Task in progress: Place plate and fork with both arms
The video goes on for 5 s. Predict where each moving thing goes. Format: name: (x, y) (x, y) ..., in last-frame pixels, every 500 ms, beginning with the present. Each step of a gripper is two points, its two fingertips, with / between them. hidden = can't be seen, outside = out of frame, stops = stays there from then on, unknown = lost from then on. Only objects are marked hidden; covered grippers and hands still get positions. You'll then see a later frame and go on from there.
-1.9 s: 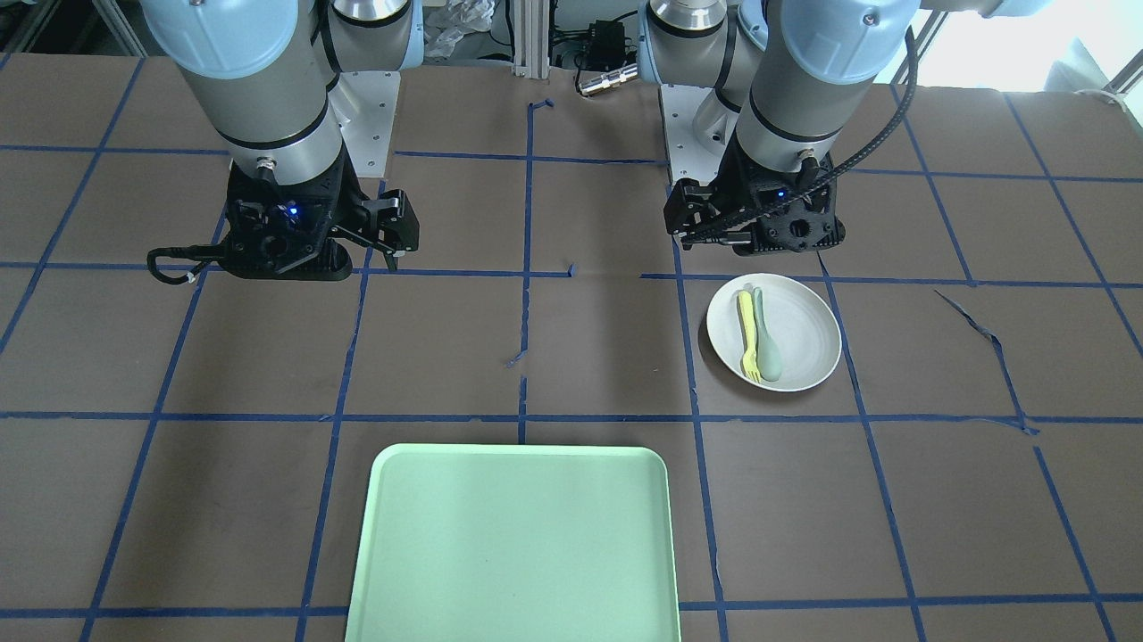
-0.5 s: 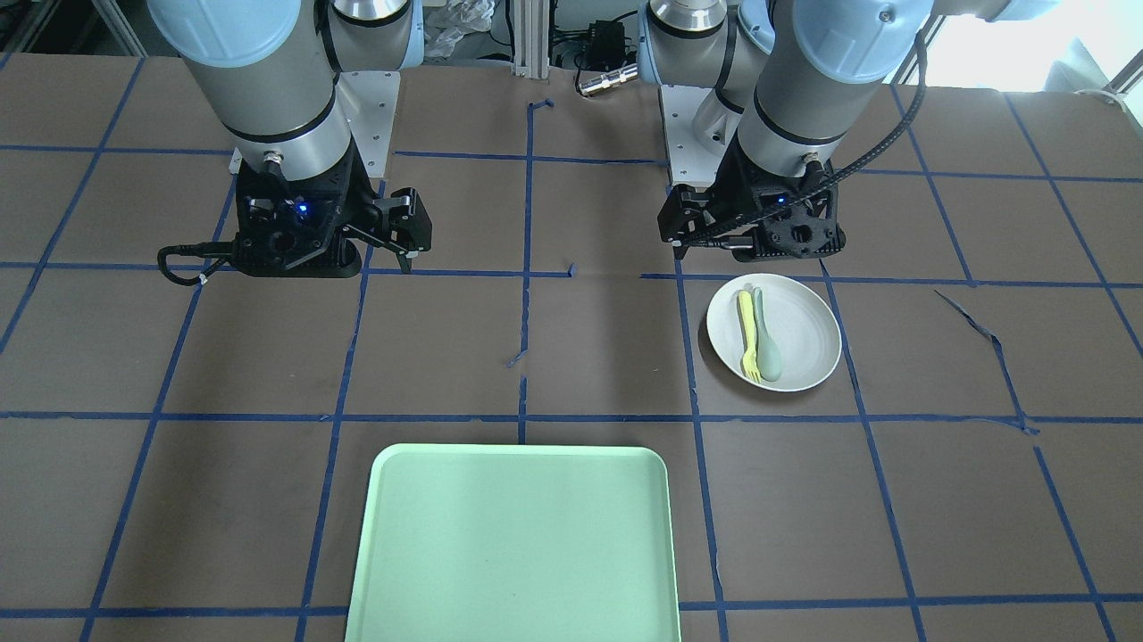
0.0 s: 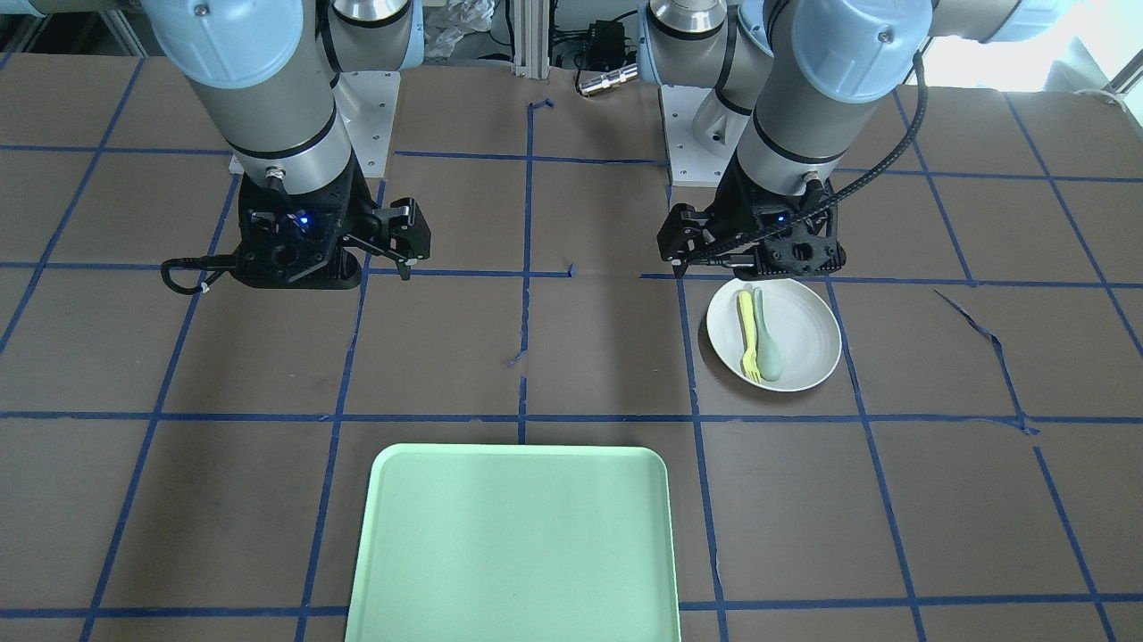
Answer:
white round plate: (773, 332) (773, 332) (773, 332) (773, 332) (773, 332) (773, 332) (773, 332) (769, 339) (739, 383) (710, 426) (656, 474)
yellow plastic fork: (748, 335) (748, 335) (748, 335) (748, 335) (748, 335) (748, 335) (748, 335) (743, 343) (711, 388) (679, 433) (624, 481)
pale green spoon: (764, 335) (764, 335) (764, 335) (764, 335) (764, 335) (764, 335) (764, 335) (759, 342) (729, 382) (699, 423) (646, 468)
robot's left gripper: (756, 266)/(680, 273) (758, 266)/(682, 274) (763, 267)/(688, 276) (849, 290)/(779, 299) (903, 328)/(847, 333) (870, 334)/(824, 334) (847, 331)/(814, 329) (831, 331)/(828, 331) (848, 342)/(846, 341) (813, 381)/(810, 381) (720, 468)/(717, 468)

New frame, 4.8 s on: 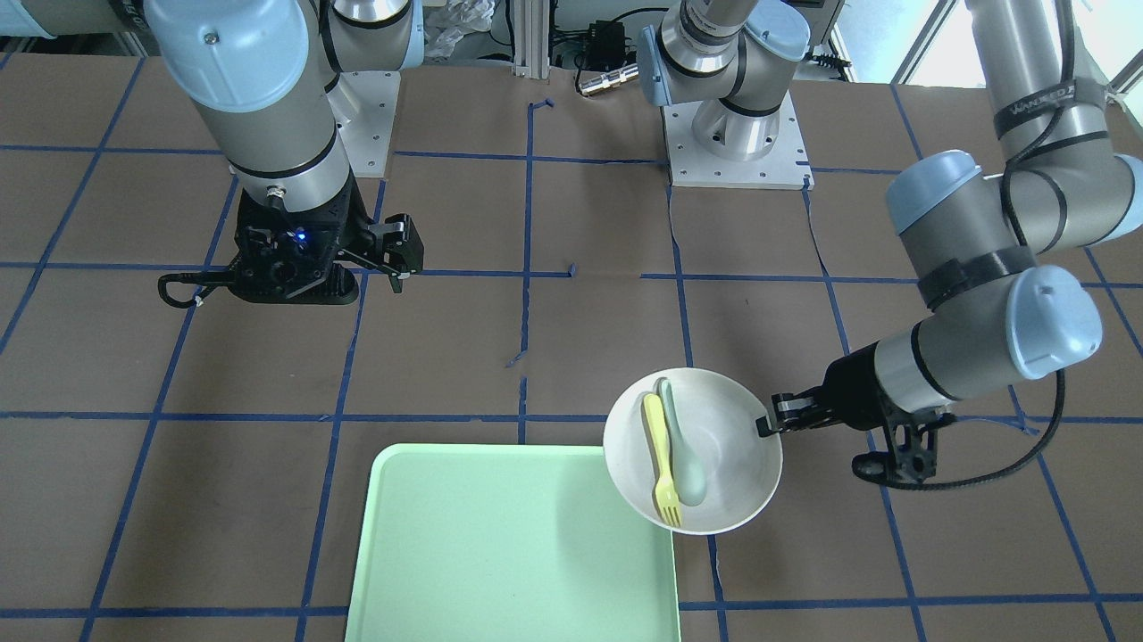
white round plate: (693, 451) (606, 503) (518, 556) (505, 563) (509, 559) stops
yellow plastic fork: (661, 458) (575, 512) (489, 566) (478, 572) (484, 568) stops
pale green spoon: (682, 446) (597, 499) (512, 552) (501, 558) (506, 553) stops
robot's left gripper: (763, 427)/(761, 427) (663, 521)/(660, 522) (586, 550)/(583, 551) (582, 543)/(579, 543) (594, 542)/(588, 542) (667, 529)/(608, 529) (782, 448)/(708, 450) (793, 408)/(722, 409) (784, 395)/(715, 395) (778, 399)/(711, 398) (776, 401)/(710, 400)
robot's right gripper: (397, 286)/(309, 285) (394, 286)/(306, 284) (395, 287)/(308, 286) (395, 288)/(307, 287) (396, 301)/(308, 299) (402, 388)/(311, 385) (434, 497)/(353, 492) (474, 530)/(418, 527) (492, 543)/(448, 541) (497, 547)/(467, 546) (501, 548)/(469, 546)

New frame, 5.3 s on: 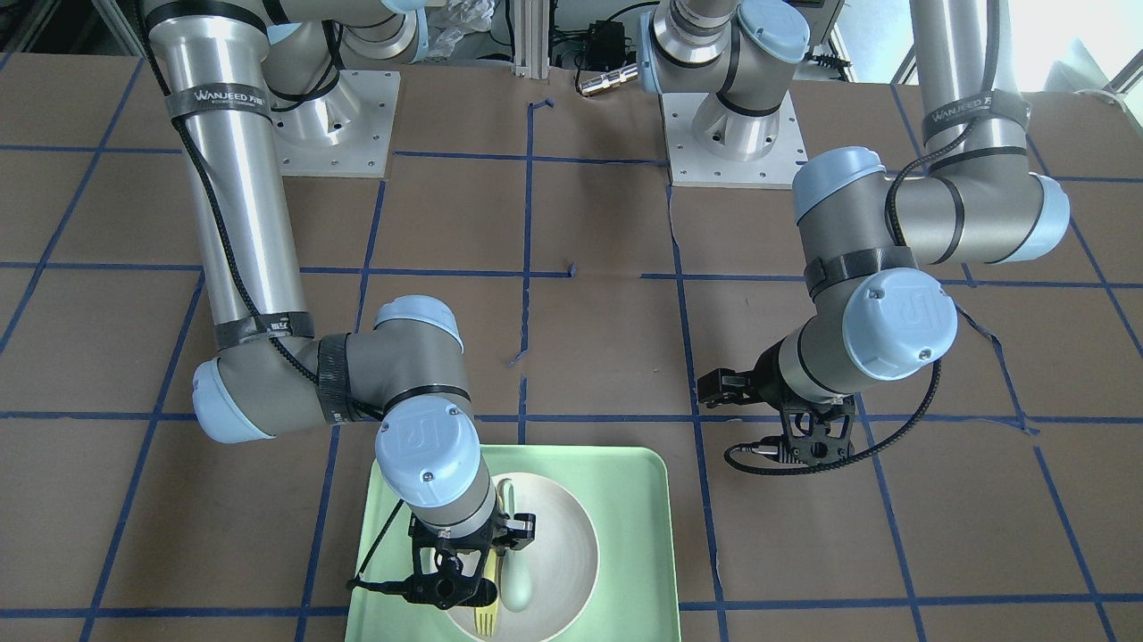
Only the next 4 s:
yellow plastic fork: (489, 564) (484, 564) (470, 563) (441, 561) (413, 559) (416, 561) (427, 564) stops
robot's left gripper: (778, 401)/(711, 400) (781, 400)/(714, 400) (784, 400)/(718, 400) (786, 400)/(719, 400) (783, 395)/(716, 395) (782, 387)/(715, 387) (782, 370)/(714, 370) (786, 336)/(714, 336) (814, 306)/(737, 310)
robot's right gripper: (502, 547)/(470, 546) (496, 546)/(479, 546) (490, 546)/(483, 546) (444, 553)/(436, 552) (410, 541)/(402, 541) (415, 542)/(406, 542) (423, 528)/(372, 529) (376, 441)/(291, 440) (371, 329)/(280, 329)

